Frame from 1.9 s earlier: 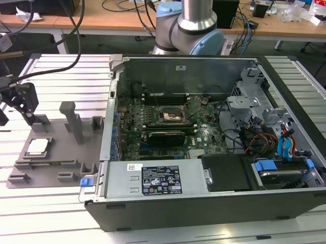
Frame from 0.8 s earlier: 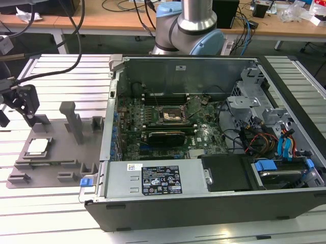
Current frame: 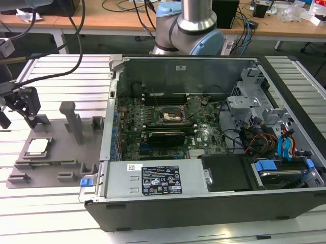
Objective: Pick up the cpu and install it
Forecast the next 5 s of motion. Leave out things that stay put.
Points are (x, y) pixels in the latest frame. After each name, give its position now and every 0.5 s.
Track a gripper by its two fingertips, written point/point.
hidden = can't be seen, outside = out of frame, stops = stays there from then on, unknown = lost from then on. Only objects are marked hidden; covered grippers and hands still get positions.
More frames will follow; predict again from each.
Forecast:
gripper: (33, 129)/(9, 129) (34, 130)/(10, 130) (34, 130)/(10, 131) (35, 131)/(11, 131) (36, 132)/(12, 132) (37, 132)/(12, 133) (38, 131)/(13, 133) (39, 133)/(14, 135) (40, 135)/(17, 137) (42, 137)/(19, 139) (44, 140)/(21, 142)

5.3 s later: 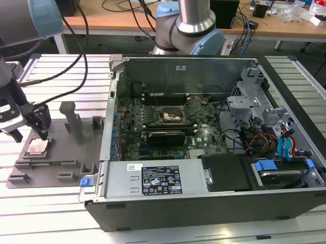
gripper: (45, 141)/(22, 143) (46, 143)/(23, 145) (47, 147)/(25, 149) (49, 148)/(27, 150) (49, 149)/(26, 151) (49, 149)/(27, 152) (50, 149)/(28, 151) (50, 149)/(28, 151) (50, 149)/(29, 151) stops

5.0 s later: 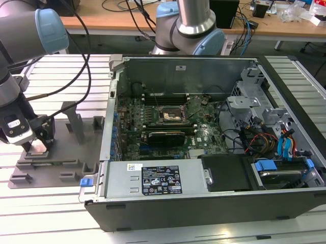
square silver CPU: (39, 146) (38, 144) (37, 143) (35, 141) (34, 138) (33, 136) (31, 134) (30, 132) (28, 130) (26, 128) (24, 126)
gripper: (49, 150)/(31, 151) (49, 149)/(31, 151) (47, 147)/(29, 149) (46, 145)/(27, 147) (45, 142)/(26, 144) (44, 140)/(25, 142) (42, 136)/(23, 138) (41, 134)/(21, 136) (39, 132)/(20, 134) (38, 130)/(18, 132) (36, 128)/(16, 129)

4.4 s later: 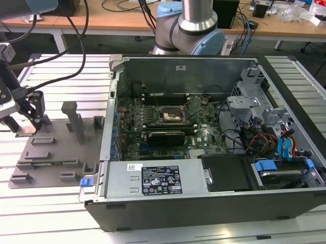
square silver CPU: (27, 129) (25, 126) (23, 124) (20, 121) (18, 118) (16, 115) (13, 111) (10, 107) (8, 104) (6, 100) (4, 96)
gripper: (38, 130)/(18, 132) (37, 128)/(16, 130) (35, 126)/(14, 128) (33, 123)/(12, 124) (31, 119)/(9, 121) (29, 117)/(7, 119) (26, 113)/(4, 115) (24, 109)/(1, 111) (22, 106)/outside (20, 103)/outside (18, 100)/outside

